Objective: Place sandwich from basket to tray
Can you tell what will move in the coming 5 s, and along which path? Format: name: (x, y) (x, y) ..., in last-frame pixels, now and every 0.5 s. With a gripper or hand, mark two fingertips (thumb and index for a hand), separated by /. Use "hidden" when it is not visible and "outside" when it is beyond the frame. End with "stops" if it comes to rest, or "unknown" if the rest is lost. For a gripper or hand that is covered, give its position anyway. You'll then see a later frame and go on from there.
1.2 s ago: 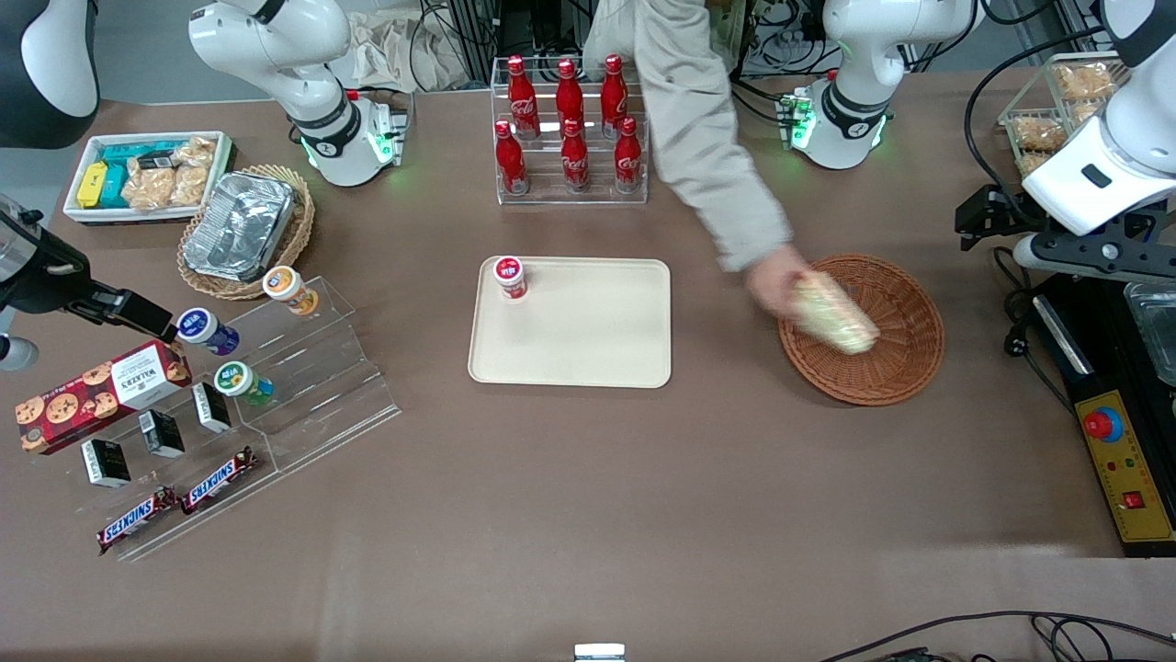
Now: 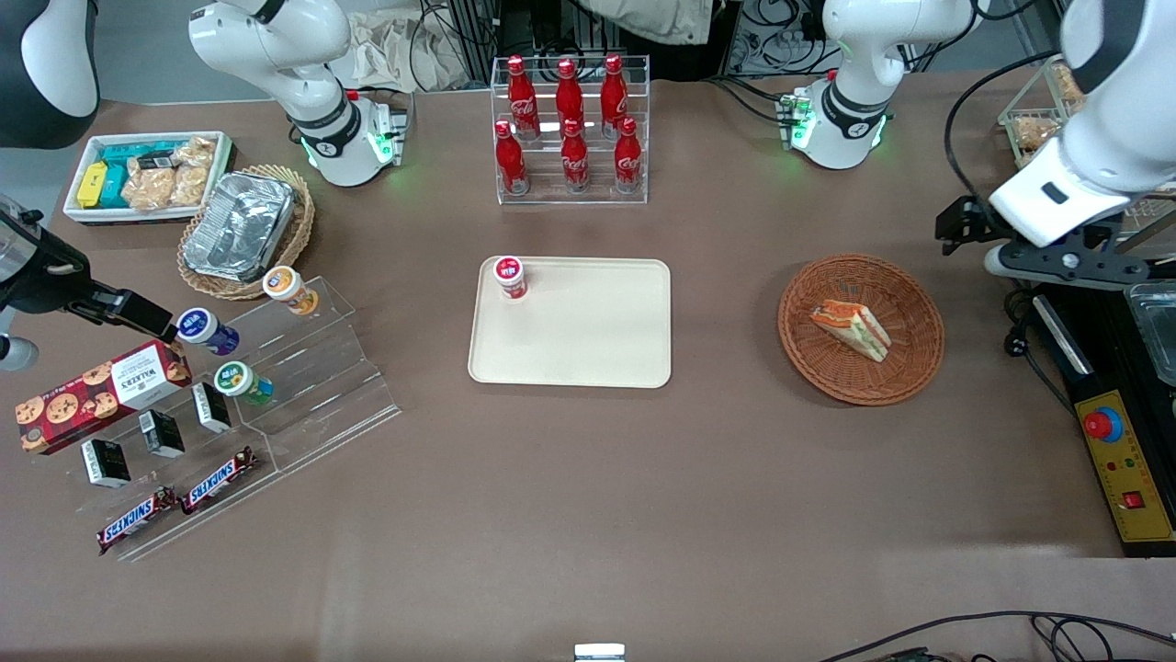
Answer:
wrapped triangular sandwich: (851, 329) (851, 329) (851, 329) (851, 329) (851, 329) (851, 330) (856, 328) (892, 296) (929, 264) (950, 238) (864, 257)
gripper: (946, 249)/(1022, 258) (909, 263)/(973, 258) (883, 296)/(929, 268) (859, 326)/(891, 292) (848, 341)/(877, 306) (846, 343)/(872, 310) (857, 334)/(864, 324) (897, 308)/(903, 302) (958, 237)/(967, 232) (959, 229)/(969, 226) (906, 230)/(916, 228)

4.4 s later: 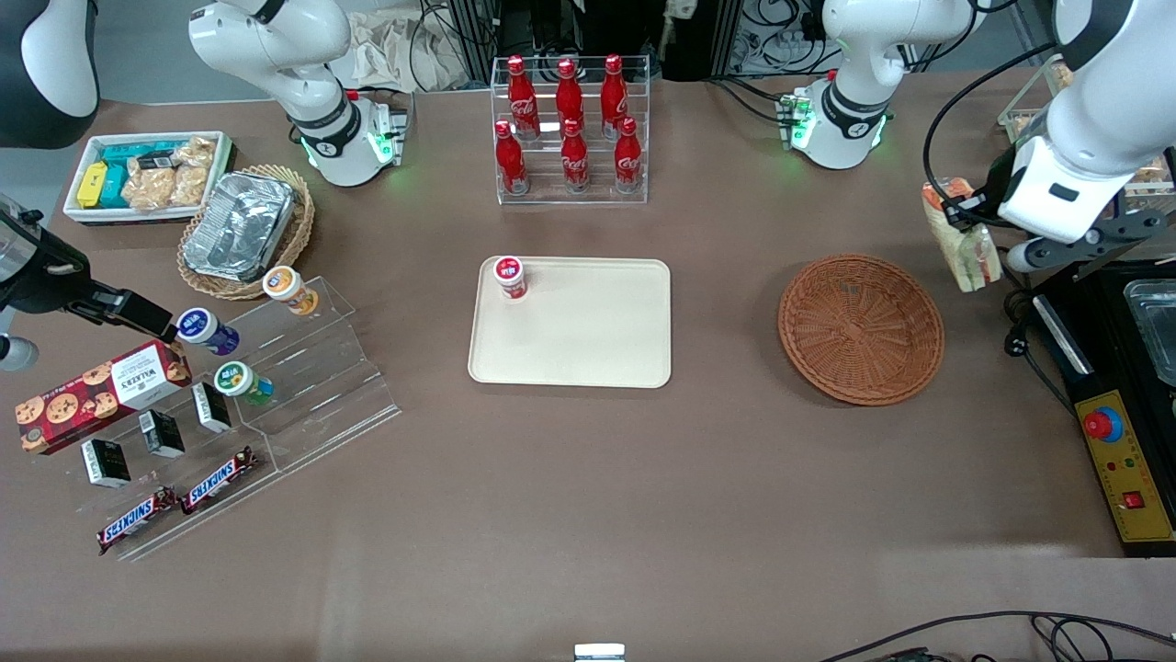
wrapped triangular sandwich: (961, 235) (875, 254) (788, 273) (713, 289) (662, 312) (641, 332) (629, 329) stops
human hand: outside outside outside (630, 10)/(632, 21) (674, 13)/(682, 24) outside outside outside outside outside outside
gripper: (962, 227)/(972, 224) (920, 231)/(930, 228) (783, 243)/(792, 242) (687, 253)/(696, 253) (649, 287)/(657, 289) (633, 311)/(640, 313) (621, 311)/(628, 313) (613, 312)/(644, 319) (683, 304)/(739, 314) (840, 295)/(908, 306) (906, 287)/(980, 291)

